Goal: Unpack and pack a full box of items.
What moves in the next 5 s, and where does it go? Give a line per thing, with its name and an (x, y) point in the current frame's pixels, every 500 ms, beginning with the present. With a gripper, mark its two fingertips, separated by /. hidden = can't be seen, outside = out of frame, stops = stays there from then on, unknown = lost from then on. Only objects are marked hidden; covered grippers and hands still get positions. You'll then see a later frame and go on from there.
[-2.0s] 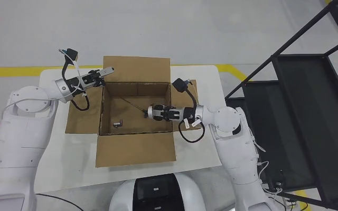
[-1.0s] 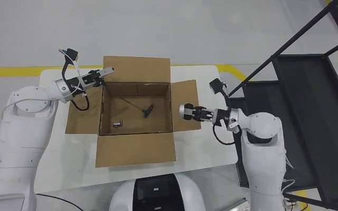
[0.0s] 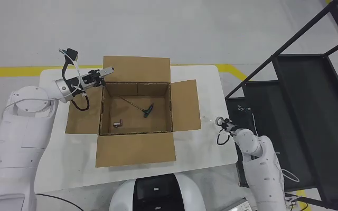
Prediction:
robot's right gripper: (221, 121)/(222, 121) (219, 127)/(220, 127) (212, 122)/(230, 126) (215, 95)/(230, 104) (170, 111)/(187, 97) (140, 116)/(164, 101) (138, 117)/(162, 104) (138, 119)/(162, 105) (124, 116)/(149, 104) (131, 116)/(156, 108) (138, 114)/(150, 111)

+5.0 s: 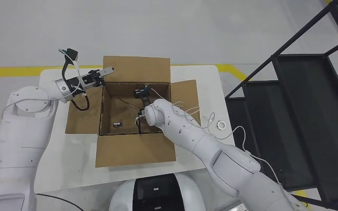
green T-handle hex key: (138, 108) (135, 110) (136, 111) (135, 110) (137, 107) (150, 106) (154, 105) (162, 105) (205, 101) (223, 116) (224, 129)
robot's right gripper: (138, 114)/(150, 111) (146, 109)/(147, 109) (148, 108)/(149, 108) (151, 107)/(151, 106) (151, 106)/(152, 105) (167, 109)/(168, 109) (168, 109)/(168, 109) (168, 108)/(169, 107) (213, 106)/(214, 106) (235, 123)/(236, 123) (236, 136)/(237, 136)

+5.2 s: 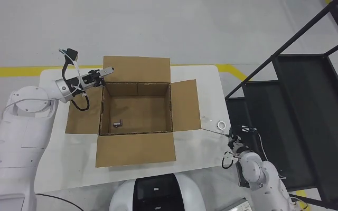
green T-handle hex key: (220, 133) (218, 134) (215, 131) (214, 131) (214, 131) hidden (214, 131) stops
robot's left gripper: (106, 78)/(112, 69) (106, 78)/(112, 69) (106, 78)/(112, 69) (106, 78)/(112, 69) (106, 78)/(112, 69) (106, 78)/(112, 69) (106, 78)/(112, 69) (106, 78)/(112, 69) (106, 78)/(112, 69) (106, 78)/(112, 69) (90, 71)/(98, 60)
robot's right gripper: (230, 137)/(231, 138) (227, 137)/(227, 137) (220, 133)/(230, 135) (217, 122)/(242, 130) (194, 102)/(217, 101) (142, 110)/(169, 95) (130, 115)/(156, 100) (130, 115)/(156, 100) (115, 114)/(138, 92) (110, 127)/(130, 106) (104, 118)/(124, 97)

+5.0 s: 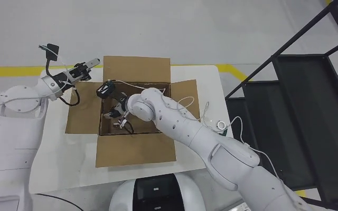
open cardboard box: (136, 109) (136, 109) (136, 109) (136, 109) (143, 110) stops
robot's left gripper: (90, 71)/(98, 60) (58, 67)/(57, 52) (48, 73)/(45, 56) (67, 90)/(69, 72) (83, 90)/(80, 72) (47, 75)/(32, 59) (32, 71)/(12, 56) stops
robot's right gripper: (104, 118)/(124, 97) (112, 122)/(130, 100) (123, 125)/(141, 103) (123, 124)/(141, 101) (137, 125)/(155, 103) (116, 127)/(133, 102) (117, 131)/(128, 105) (119, 133)/(127, 109) (117, 129)/(126, 103) (119, 132)/(124, 105) (121, 134)/(125, 107)

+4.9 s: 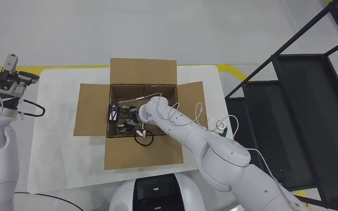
open cardboard box: (143, 111) (143, 109) (145, 107) (145, 106) (145, 106) (145, 106) (145, 106) (145, 106) (145, 106) (141, 106) (130, 107)
small metal part: (122, 126) hidden hidden hidden hidden (129, 102) (139, 101) (145, 100) stops
robot's left gripper: (32, 71)/(12, 56) (32, 71)/(12, 56) (32, 71)/(12, 56) (32, 71)/(12, 56) (32, 71)/(12, 56) (32, 71)/(12, 56) (33, 71)/(13, 56) (73, 97)/(74, 86) (86, 104)/(86, 94) (84, 99)/(84, 99) (67, 106)/(67, 106)
robot's right gripper: (120, 135)/(124, 107) (122, 129)/(125, 114) (126, 118)/(126, 117) (127, 112)/(127, 111) (126, 106)/(127, 105) (134, 105)/(135, 104) (148, 104)/(148, 103) stops

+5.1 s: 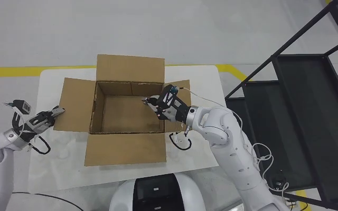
small metal part: (145, 100) (145, 100) (163, 100) (202, 115) (206, 133) (204, 136) (201, 137) (200, 138) (200, 138) (202, 137) (205, 135)
robot's left gripper: (65, 108)/(65, 108) (48, 102)/(36, 92) (46, 90)/(26, 83) (64, 85)/(41, 77) (60, 76)/(31, 66) stops
robot's right gripper: (148, 104)/(148, 103) (148, 104)/(148, 103) (173, 94)/(173, 94) (210, 114)/(211, 113) (207, 138)/(207, 137) (206, 137)/(207, 137) (196, 143)/(210, 135) (202, 141)/(216, 131) (200, 141)/(213, 130) (196, 146)/(212, 133) (197, 140)/(206, 133)

